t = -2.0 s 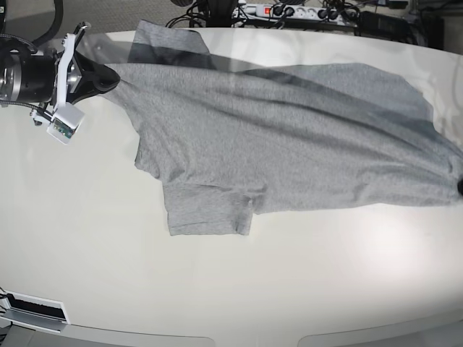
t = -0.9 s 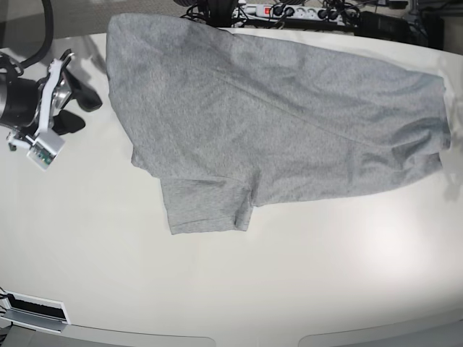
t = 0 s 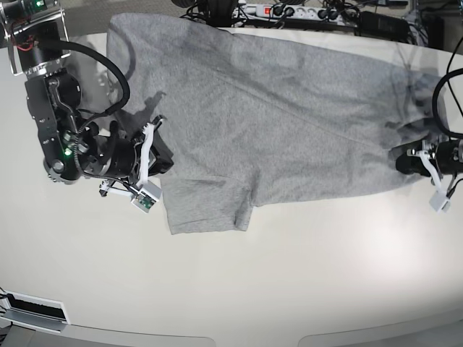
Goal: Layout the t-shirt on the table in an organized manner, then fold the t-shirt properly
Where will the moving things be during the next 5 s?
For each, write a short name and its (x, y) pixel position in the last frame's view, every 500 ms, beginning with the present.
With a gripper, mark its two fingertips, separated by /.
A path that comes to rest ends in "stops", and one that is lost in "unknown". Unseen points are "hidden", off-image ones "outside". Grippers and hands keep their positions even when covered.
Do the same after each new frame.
grey t-shirt: (255, 117) (255, 117) (255, 117) (256, 121) (256, 121) (252, 128) (246, 140) (242, 147) stops
robot's left gripper: (401, 162)/(401, 162) (382, 146)/(381, 146) (359, 151)/(359, 151) (379, 226)/(378, 226) (369, 180)/(369, 180) (363, 139)/(363, 138) (359, 197)/(359, 197) (382, 206)/(382, 206) (386, 129)/(386, 129) (398, 116)/(388, 90) (401, 121)/(392, 95)
robot's right gripper: (174, 162)/(173, 162) (170, 150)/(170, 151) (170, 149)/(169, 149) (132, 204)/(131, 205) (173, 169)/(172, 170) (170, 124)/(170, 124) (134, 192)/(134, 193) (144, 193)/(143, 194) (152, 82)/(151, 83) (152, 48)/(142, 69) (160, 54)/(147, 81)

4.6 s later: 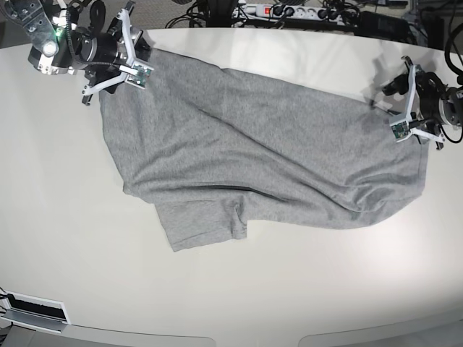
robot's left gripper: (402, 115)/(392, 89) (401, 122)/(391, 95) (401, 122)/(392, 96) (409, 120)/(402, 99) (417, 124)/(410, 103) (417, 124)/(410, 103) (426, 130)/(418, 101) (415, 135)/(404, 108) (410, 131)/(410, 130) (427, 162)/(426, 161) (430, 162)/(430, 161)
robot's right gripper: (154, 49)/(144, 70) (162, 51)/(149, 76) (137, 64)/(135, 67) (150, 79)/(148, 82) (148, 84)/(146, 87) (146, 93)/(144, 96) (145, 94)/(144, 97) (145, 96)/(144, 99) (145, 96)/(144, 99) (132, 94)/(131, 97) (139, 93)/(136, 100)

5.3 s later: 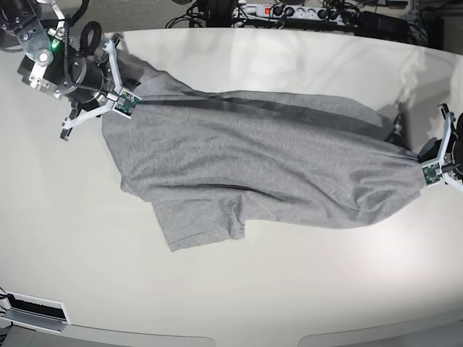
grey t-shirt: (241, 156) (242, 158) (243, 158) (241, 155) (239, 151) (239, 151) (244, 155) (247, 163) (250, 171) stops
robot's left gripper: (430, 163)/(430, 162) (434, 182)/(434, 181) (435, 184)/(435, 183) (434, 183)/(434, 182) (433, 183)/(432, 182) (432, 183)/(432, 182) (433, 182)/(432, 182) (446, 219)/(445, 218) (450, 227)/(435, 204) (430, 202)/(417, 177) (430, 204)/(417, 180)
robot's right gripper: (120, 102)/(119, 104) (130, 100)/(124, 112) (138, 107)/(137, 109) (173, 83)/(165, 97) (193, 51)/(181, 76) (176, 67)/(175, 69) (169, 109)/(168, 111) (153, 169)/(152, 170) (167, 156)/(149, 182) (229, 58)/(215, 85) (217, 62)/(198, 84)

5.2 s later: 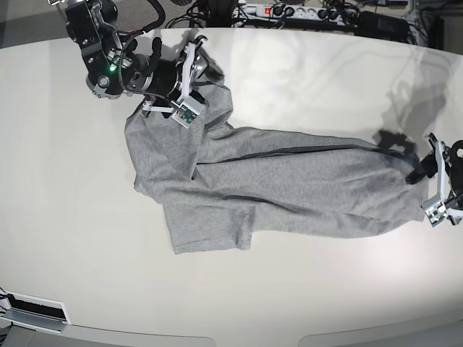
grey t-shirt: (250, 172) (250, 172) (250, 172) (250, 173) (250, 173) (251, 172) (252, 165) (253, 158) (253, 142) (253, 113) (252, 110)
robot's left gripper: (428, 202)/(415, 177) (419, 144)/(411, 118) (420, 155)/(407, 137) (401, 170)/(392, 161) (409, 178)/(408, 177) (433, 196)/(432, 195) (434, 204)/(433, 203) (422, 151)/(421, 150) (406, 81)/(406, 79) (416, 16)/(416, 14) (419, 6)/(419, 5)
robot's right gripper: (214, 70)/(198, 90) (211, 70)/(203, 79) (211, 71)/(203, 80) (210, 70)/(203, 80) (199, 80)/(197, 83) (170, 109)/(169, 111) (82, 172)/(81, 173) (88, 107)/(87, 109) (108, 37)/(107, 39) outside outside

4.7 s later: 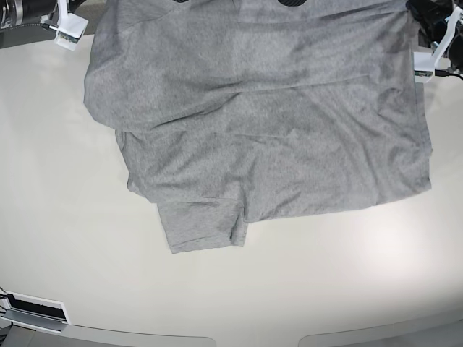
grey t-shirt: (252, 110) (252, 110) (255, 116) (257, 122) (258, 123) (255, 123) (235, 124) (229, 125) (227, 125) (231, 130) (231, 130)
robot's left gripper: (419, 6)/(419, 5) (427, 19)/outside (433, 86)/(431, 78) (415, 129)/(415, 129) (412, 161)/(411, 161) (420, 176)/(420, 176) (410, 170)/(410, 170) (365, 138)/(365, 138) (361, 139)/(360, 139) (371, 189)/(370, 188) (357, 160)/(357, 159)
robot's right gripper: outside outside (132, 64)/(131, 66) (154, 123)/(153, 124) (170, 153)/(169, 154) (150, 162)/(149, 162) (112, 168)/(111, 168) (107, 167)/(106, 167) (125, 174)/(124, 174) (124, 170)/(124, 171) (132, 149)/(131, 150)

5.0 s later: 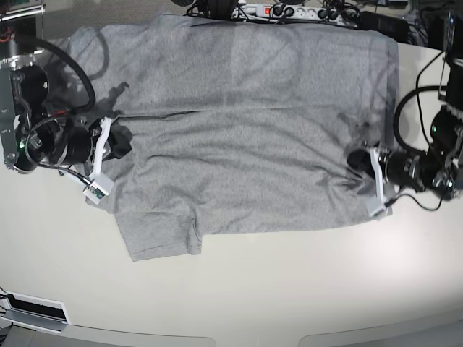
grey t-shirt: (231, 130) (231, 130) (231, 131) (233, 137) (234, 143) stops
robot's left gripper: (357, 160)/(357, 159) (350, 114)/(350, 114) (346, 146)/(346, 146) (368, 179)/(368, 179) (397, 209)/(396, 209) (445, 144)/(445, 145) (439, 91)/(429, 97) (431, 92)/(422, 98) (418, 93)/(410, 99) (383, 84)/(375, 88) (406, 72)/(405, 72)
robot's right gripper: (132, 149)/(131, 150) (126, 129)/(125, 129) (125, 148)/(124, 148) (100, 186)/(99, 187) (111, 185)/(110, 185) (84, 108)/(83, 108) (111, 61)/(92, 65) (133, 63)/(114, 65) (126, 63)/(107, 65) stops

